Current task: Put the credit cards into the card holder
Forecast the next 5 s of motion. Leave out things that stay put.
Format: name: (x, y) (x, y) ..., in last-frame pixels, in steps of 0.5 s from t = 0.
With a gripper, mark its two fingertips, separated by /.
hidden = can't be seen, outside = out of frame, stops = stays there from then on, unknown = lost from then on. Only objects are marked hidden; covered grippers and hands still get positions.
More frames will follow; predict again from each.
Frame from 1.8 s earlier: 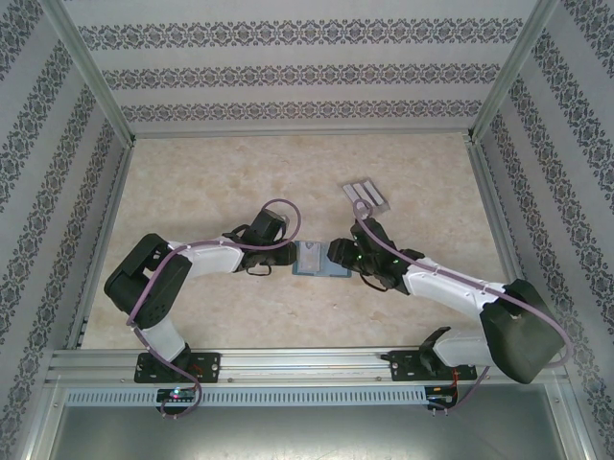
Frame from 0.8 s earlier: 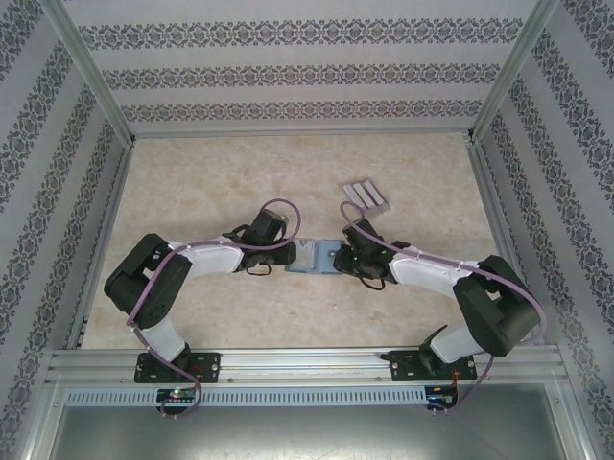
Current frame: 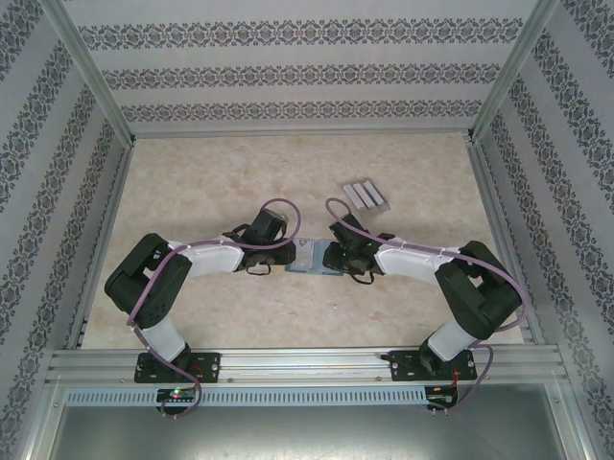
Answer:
robot's left gripper: (285, 253)/(292, 254) (285, 253)/(292, 253) (282, 254)/(289, 254) (279, 254)/(287, 253) (279, 254)/(287, 253) (280, 255)/(287, 254) (280, 255)/(287, 254) (280, 255)/(287, 254) (280, 255)/(287, 254) (275, 251)/(282, 250) (250, 250)/(259, 247)
robot's right gripper: (329, 261)/(339, 263) (320, 258)/(332, 262) (305, 250)/(317, 253) (314, 248)/(329, 253) (315, 258)/(331, 262) (303, 252)/(317, 256) (314, 237)/(329, 240) (325, 258)/(341, 262) (321, 258)/(335, 262) (317, 252)/(331, 256) (284, 253)/(298, 254)

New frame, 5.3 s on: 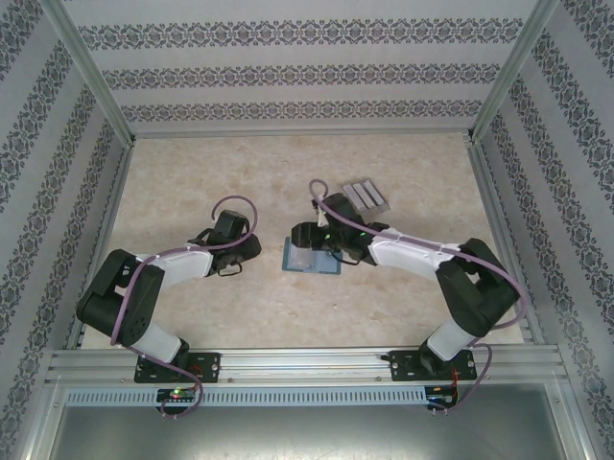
robot's left gripper: (246, 249)/(255, 246) (258, 250)/(273, 247) (272, 249)/(288, 246) (272, 249)/(287, 246) (260, 245)/(281, 242) (260, 249)/(283, 245) (270, 253)/(283, 250) (279, 255)/(282, 254) (290, 257)/(290, 257) (291, 253)/(291, 253) (286, 253)/(287, 253)
robot's right gripper: (294, 236)/(309, 238) (335, 222)/(351, 225) (341, 253)/(347, 254) (321, 263)/(328, 264) (302, 249)/(313, 251) (289, 242)/(300, 246) (287, 240)/(298, 245) (287, 239)/(297, 244) (286, 237)/(296, 242) (298, 217)/(310, 222) (337, 194)/(354, 192)

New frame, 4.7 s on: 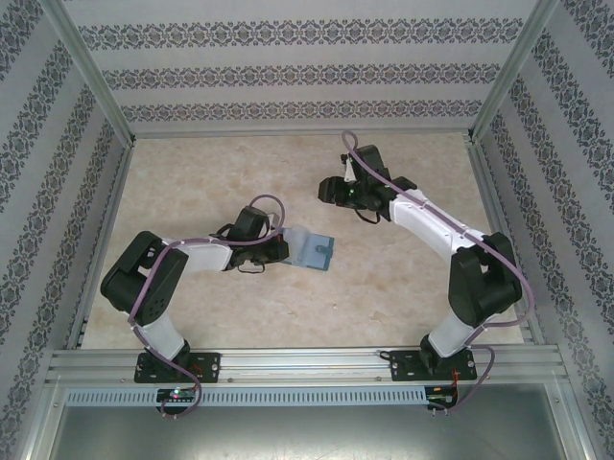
white patterned credit card: hidden hidden hidden hidden hidden hidden (323, 241) (311, 244) (308, 249) stops
robot's right gripper: (321, 193)/(336, 196) (345, 200)/(364, 193) (356, 199)/(372, 190) (362, 195)/(374, 187) (362, 195)/(362, 195) (361, 191)/(362, 191) (334, 231)/(335, 231) (314, 243)/(315, 243) (315, 250)/(316, 250) (312, 251)/(313, 251) (311, 248)/(311, 248)

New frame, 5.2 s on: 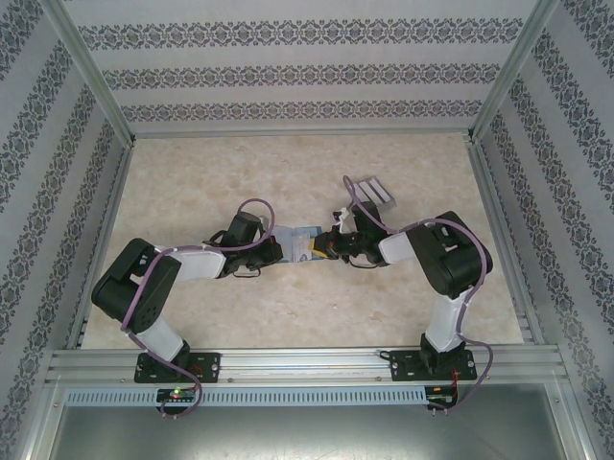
white patterned credit card: (302, 247) (299, 245) (296, 245) (294, 243) (293, 241) (286, 241) (279, 242) (271, 243) stops
robot's left gripper: (281, 254)/(281, 254) (275, 253)/(278, 252) (261, 249)/(267, 247) (261, 244)/(263, 243) (260, 244)/(261, 244) (261, 244)/(261, 244) (261, 245)/(261, 245) (256, 248)/(257, 248) (247, 237)/(252, 236) (240, 254)/(257, 248) (244, 254)/(260, 247)
robot's right gripper: (309, 248)/(310, 248) (306, 246)/(306, 246) (304, 245)/(304, 245) (297, 237)/(298, 237) (298, 239)/(299, 239) (298, 236)/(298, 236) (287, 239)/(287, 239) (278, 241)/(279, 242) (286, 237)/(293, 239) (288, 233)/(306, 229) (304, 237)/(316, 232)

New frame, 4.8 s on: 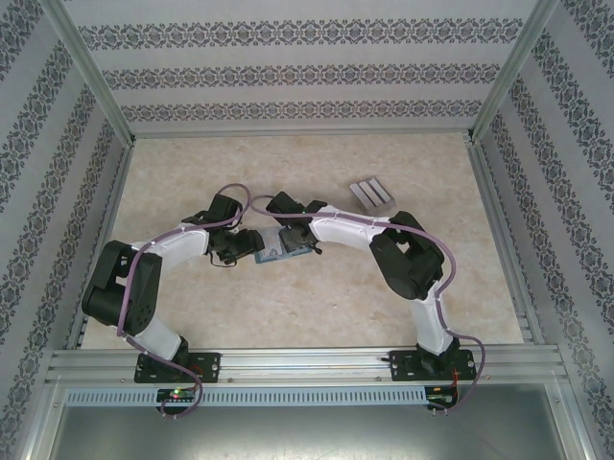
blue card holder: (283, 242) (282, 242) (276, 241) (269, 244) (264, 244) (263, 241) (264, 241) (265, 241) (272, 242) stops
robot's left gripper: (243, 255)/(260, 248) (244, 254)/(261, 247) (254, 252)/(269, 244) (257, 233)/(271, 226) (264, 238)/(277, 232) (219, 224)/(237, 217) (225, 238)/(234, 234) (232, 239)/(241, 236) (238, 242)/(245, 238) stops
robot's right gripper: (294, 240)/(312, 233) (310, 233)/(314, 231) (305, 238)/(305, 238) (290, 246)/(291, 246) (292, 247)/(296, 247) (291, 246)/(301, 246) (287, 240)/(301, 241) (284, 234)/(289, 235) (295, 234)/(299, 234) (291, 239)/(304, 237) (297, 238)/(301, 238)

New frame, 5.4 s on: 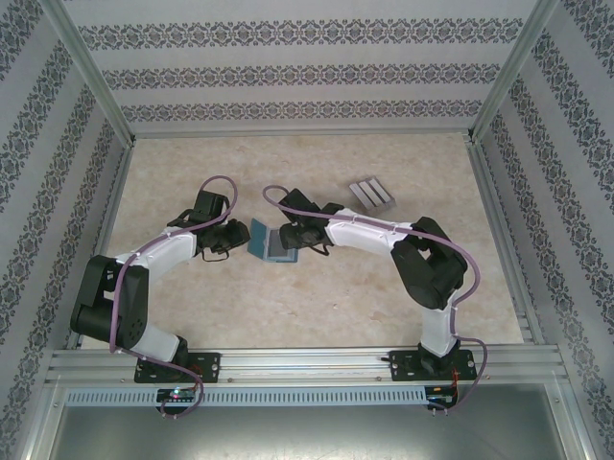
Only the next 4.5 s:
blue card holder: (272, 242) (272, 242) (272, 242) (272, 242) (272, 242) (273, 242) (276, 242) (285, 244) (291, 245) (292, 245)
robot's left gripper: (240, 240)/(247, 237) (240, 239)/(247, 236) (240, 239)/(247, 236) (240, 239)/(247, 236) (241, 239)/(247, 237) (241, 240)/(247, 237) (243, 239)/(248, 237) (268, 236)/(272, 235) (285, 246)/(287, 246) (288, 246)/(289, 246)
robot's right gripper: (289, 239)/(304, 236) (292, 239)/(300, 237) (293, 239)/(304, 236) (292, 238)/(304, 235) (292, 238)/(300, 236) (292, 237)/(300, 235) (297, 235)/(298, 235) (312, 238)/(312, 238) (313, 237)/(314, 237) (301, 234)/(302, 234)

